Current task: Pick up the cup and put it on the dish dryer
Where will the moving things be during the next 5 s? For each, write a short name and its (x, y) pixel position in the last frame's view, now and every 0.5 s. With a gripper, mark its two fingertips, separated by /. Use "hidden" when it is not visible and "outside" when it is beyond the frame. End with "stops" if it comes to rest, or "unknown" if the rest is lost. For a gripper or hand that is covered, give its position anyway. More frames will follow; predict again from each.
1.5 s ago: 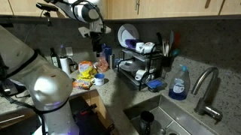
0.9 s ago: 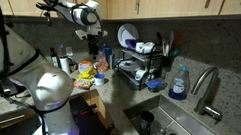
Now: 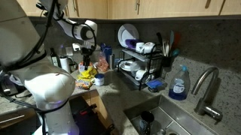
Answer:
white mug with blue interior: (99, 80) (99, 80) (99, 80) (99, 80) (99, 80) (99, 80) (100, 80) (100, 80) (101, 79) (102, 78) (107, 73)
gripper: (86, 70)/(85, 66) (85, 75)/(84, 70) (87, 79)/(85, 74) (90, 81)/(88, 77) (93, 81)/(91, 77) (92, 83)/(91, 81) (95, 82)/(94, 81) (95, 82)/(94, 80) (95, 82)/(94, 81) (96, 80)/(95, 80) (101, 75)/(101, 74)

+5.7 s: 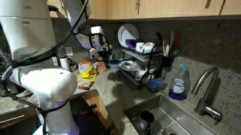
white mug with blue interior: (114, 66) (120, 63) (125, 63) (128, 63) (129, 63) (129, 64) (131, 65) (133, 64) (134, 64) stops
gripper: (107, 67)/(107, 67) (113, 65)/(113, 65) (119, 66)/(119, 66) (122, 66)/(122, 65) (123, 67)/(122, 66) (123, 67)/(123, 67) (124, 69)/(124, 68) (126, 67)/(126, 66) (128, 67)/(128, 66) (129, 69)/(129, 69) (131, 68)/(130, 68)

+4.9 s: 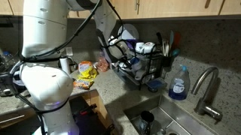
white mug with blue interior: (135, 64) (136, 64) (136, 65) (137, 66) (139, 67) stops
gripper: (131, 69)/(130, 68) (132, 68)/(131, 68) (132, 69)/(131, 68) (133, 69)/(131, 67) (134, 69)/(130, 66) (133, 66)/(128, 61) (124, 68)/(120, 63) (115, 71)/(110, 65) (118, 71)/(112, 66) (118, 67)/(112, 64) (118, 66)/(111, 63)

